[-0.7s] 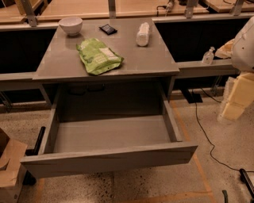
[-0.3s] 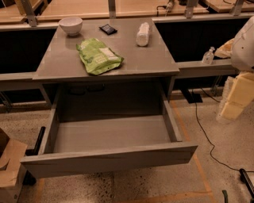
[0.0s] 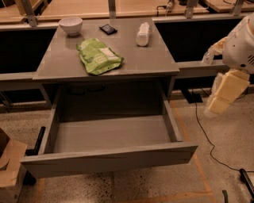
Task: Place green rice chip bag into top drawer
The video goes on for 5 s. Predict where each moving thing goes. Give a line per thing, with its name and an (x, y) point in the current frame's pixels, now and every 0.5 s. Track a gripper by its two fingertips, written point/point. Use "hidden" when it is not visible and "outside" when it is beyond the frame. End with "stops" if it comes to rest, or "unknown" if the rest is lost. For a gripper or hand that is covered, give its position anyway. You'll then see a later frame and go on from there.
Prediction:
robot gripper: (210, 114)/(208, 51) (175, 100)/(177, 44) (165, 95)/(167, 42) (158, 93)/(163, 41) (132, 80)/(144, 37) (113, 71)/(128, 35) (110, 71)/(127, 36) (101, 64)/(122, 34) (94, 62)/(115, 37) (89, 63)/(109, 43) (87, 65)/(104, 48)

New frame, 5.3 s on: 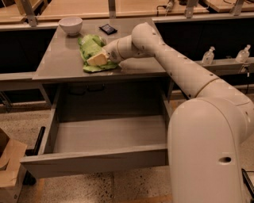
green rice chip bag: (96, 54) (97, 54) (98, 54) (99, 56) (100, 57) (104, 65) (108, 72) (112, 85) (115, 110) (119, 117) (119, 122)
robot gripper: (88, 62)/(98, 54) (88, 62)/(98, 54) (90, 62)/(99, 54) (92, 62)/(100, 55) (94, 61)/(102, 55) (98, 69)/(105, 62) (102, 76)/(108, 69) (106, 88)/(112, 82) (111, 110)/(117, 105) (114, 118)/(120, 112) (115, 123)/(120, 118)

